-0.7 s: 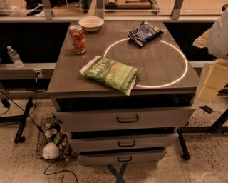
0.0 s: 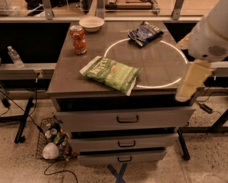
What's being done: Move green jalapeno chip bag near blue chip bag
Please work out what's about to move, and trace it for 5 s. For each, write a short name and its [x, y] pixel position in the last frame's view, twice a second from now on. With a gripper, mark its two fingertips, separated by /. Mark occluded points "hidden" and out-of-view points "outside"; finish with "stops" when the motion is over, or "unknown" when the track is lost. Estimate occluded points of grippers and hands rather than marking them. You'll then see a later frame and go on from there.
green jalapeno chip bag: [111, 74] [111, 74] [111, 74] [110, 74] [108, 73] [112, 70] [116, 66] [120, 64] [134, 54] [151, 42] [162, 39]
robot gripper: [180, 99]/[177, 45] [162, 95]/[159, 48] [143, 90]/[141, 50] [134, 91]/[134, 57] [126, 88]/[127, 66] [128, 74]/[129, 60] [131, 60]/[131, 55] [134, 58]/[134, 53] [148, 48]/[149, 43] [164, 36]/[165, 32] [175, 34]/[176, 30]

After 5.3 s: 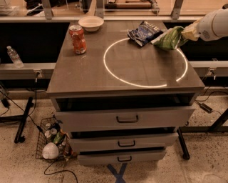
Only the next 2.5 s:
green jalapeno chip bag: [170, 39] [169, 39] [168, 40] [170, 44] stops
robot gripper: [182, 34]/[183, 31] [180, 37]/[182, 33] [178, 39]/[180, 35] [172, 48]/[193, 24] [182, 40]/[216, 9] outside

